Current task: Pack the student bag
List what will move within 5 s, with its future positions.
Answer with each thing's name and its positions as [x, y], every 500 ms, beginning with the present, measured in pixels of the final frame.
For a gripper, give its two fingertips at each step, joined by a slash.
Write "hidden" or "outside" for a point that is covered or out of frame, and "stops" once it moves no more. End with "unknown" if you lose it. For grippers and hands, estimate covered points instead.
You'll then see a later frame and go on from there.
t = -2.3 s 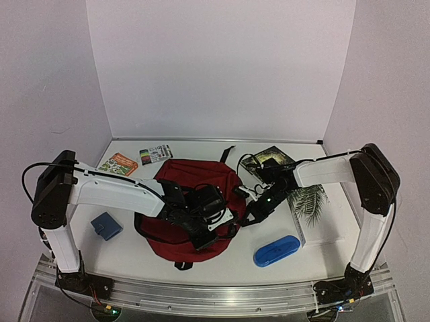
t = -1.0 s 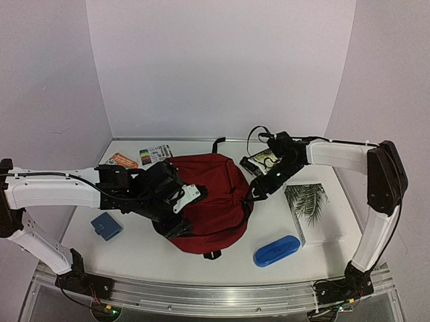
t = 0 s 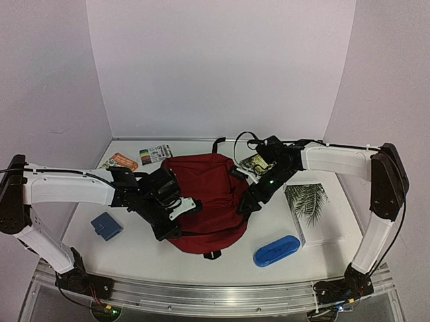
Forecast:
red backpack: [202, 203] [202, 203] [201, 203] [200, 203] [200, 203] [202, 201] [209, 198] stops
robot's left gripper: [179, 235]/[180, 236] [175, 219]/[176, 219] [172, 175]/[172, 175] [175, 171]/[175, 171] [174, 170]/[174, 170] [166, 166]/[173, 168] [154, 184]/[169, 185] [140, 165]/[162, 165] [122, 149]/[144, 142] [175, 193]/[200, 197] [185, 191]/[210, 195]
robot's right gripper: [237, 212]/[245, 204] [237, 213]/[245, 204] [231, 195]/[242, 183] [219, 199]/[231, 185] [212, 191]/[221, 181] [225, 172]/[225, 172] [224, 185]/[234, 180] [227, 156]/[248, 146] [266, 148]/[288, 137] [312, 200]/[330, 185] [344, 240]/[354, 221]

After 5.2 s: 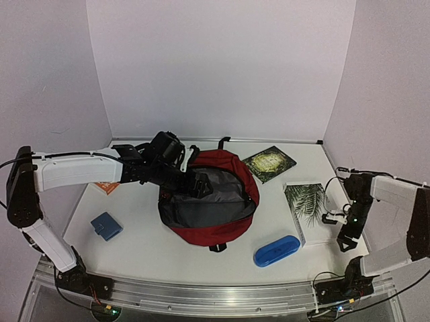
white book with palm leaf cover: [314, 213] [300, 203] [293, 199] [291, 199] [288, 200] [284, 200] [285, 201] [287, 199] [282, 180] [248, 199] [249, 202]
robot's left gripper: [188, 189]/[212, 192] [212, 190]/[235, 193] [252, 194]/[273, 198] [256, 207]/[277, 210] [257, 206]/[278, 209] [259, 200]/[280, 203] [258, 207]/[279, 210] [263, 207]/[280, 209] [258, 181]/[277, 183] [216, 198]/[241, 200] [214, 207]/[236, 206]
robot's right gripper: [343, 249]/[351, 230] [319, 231]/[331, 217] [308, 206]/[323, 198] [307, 204]/[319, 206] [311, 200]/[311, 200] [305, 195]/[317, 201] [300, 203]/[312, 211] [300, 198]/[307, 206] [292, 182]/[299, 188] [264, 193]/[275, 199] [263, 205]/[275, 211]

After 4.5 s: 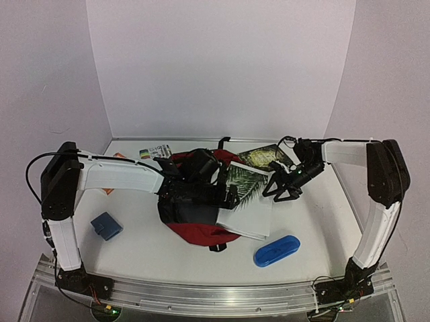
white book with palm leaf cover: [245, 200] [249, 202] [252, 202] [253, 196] [258, 171] [271, 128] [276, 118] [268, 136] [259, 154] [257, 156] [222, 129]
robot's left gripper: [213, 199]/[238, 202] [215, 207]/[238, 205] [227, 208]/[245, 205] [226, 208]/[242, 205] [220, 187]/[242, 184] [185, 146]/[208, 138] [182, 140]/[203, 134] [190, 142]/[206, 137] [219, 166]/[230, 156] [232, 159]/[233, 155] [195, 133]/[196, 128]
robot's right gripper: [264, 194]/[275, 200] [263, 205]/[274, 211] [263, 205]/[272, 211] [267, 200]/[269, 201] [272, 176]/[272, 176] [286, 128]/[287, 128] [294, 132]/[294, 132] [292, 150]/[292, 150] [286, 157]/[287, 157] [283, 161]/[287, 156] [295, 120]/[315, 90]

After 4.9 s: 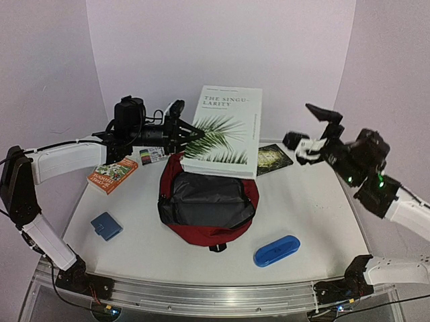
white book with palm leaf cover: [224, 132] [210, 110] [220, 110] [228, 115] [231, 125] [233, 135] [236, 176] [236, 207] [224, 201] [184, 167] [151, 158]
robot's left gripper: [203, 140]/[204, 135] [189, 124]/[190, 119] [198, 125]/[198, 120] [210, 136]/[210, 132] [213, 134]/[213, 129] [214, 140]/[215, 130] [177, 157]/[187, 159] [194, 195]/[195, 203] [192, 197]/[192, 200] [165, 169]/[167, 168] [119, 162]/[120, 159]
robot's right gripper: [292, 136]/[307, 105] [277, 135]/[297, 121] [269, 119]/[277, 130] [261, 120]/[269, 133] [259, 132]/[265, 140] [261, 146]/[264, 149] [286, 192]/[285, 186] [286, 212]/[282, 203] [277, 205]/[272, 197] [266, 159]/[272, 144] [218, 181]/[225, 160]

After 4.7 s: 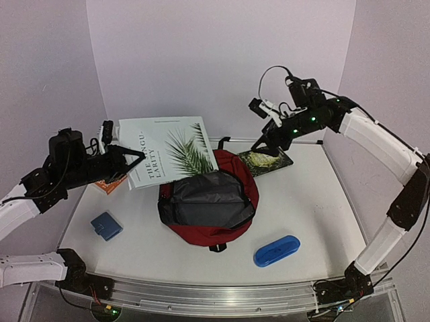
red backpack: [209, 198] [209, 198] [208, 197] [193, 189] [197, 186] [183, 187] [180, 188] [185, 189] [190, 190] [202, 187] [205, 191]
white book with palm leaf cover: [167, 152] [143, 161] [120, 171] [128, 180] [156, 188] [160, 182] [169, 177] [183, 175] [197, 173] [207, 178] [211, 186]
robot's left gripper: [142, 158]/[143, 156] [113, 171]/[114, 167] [101, 181]/[102, 178] [109, 190]/[110, 186] [138, 196]/[139, 193] [139, 189]/[140, 186] [160, 180]/[161, 177] [179, 182]/[182, 175] [179, 183]/[193, 164] [169, 189]/[188, 172] [120, 175]/[138, 154]
robot's right gripper: [252, 150]/[262, 133] [214, 196]/[218, 177] [204, 198]/[205, 191] [189, 166]/[189, 166] [194, 157]/[194, 157] [186, 151]/[186, 151] [182, 154]/[182, 154] [184, 153]/[184, 153] [197, 150]/[197, 150] [207, 147]/[207, 147] [206, 175]/[207, 174]

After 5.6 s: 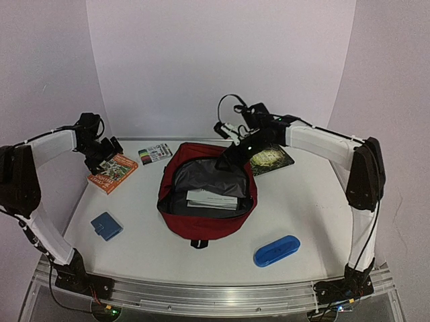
red backpack: [208, 191] [208, 191] [208, 191] [208, 191] [211, 192] [218, 194] [221, 195] stops
white book with palm leaf cover: [213, 188] [213, 188] [213, 188] [213, 188] [216, 189] [223, 190] [226, 190] [230, 191] stops
orange Treehouse book: [113, 173] [113, 173] [113, 173] [125, 180] [146, 193] [153, 197] [156, 195] [157, 195] [158, 169] [175, 155] [198, 158]
robot's left gripper: [104, 169]/[122, 153] [97, 156]/[115, 144] [96, 161]/[115, 154] [109, 172]/[124, 166] [133, 189]/[140, 187] [139, 189]/[144, 186] [144, 185]/[150, 180] [147, 187]/[149, 184] [139, 149]/[141, 147] [170, 132]/[171, 129] [190, 139]/[191, 136]
robot's right gripper: [217, 167]/[232, 154] [240, 154]/[256, 142] [245, 162]/[261, 149] [239, 157]/[255, 145] [218, 167]/[231, 157] [208, 170]/[221, 160] [208, 169]/[221, 159] [208, 169]/[222, 159] [210, 160]/[225, 151] [223, 149]/[232, 154] [226, 143]/[229, 153]

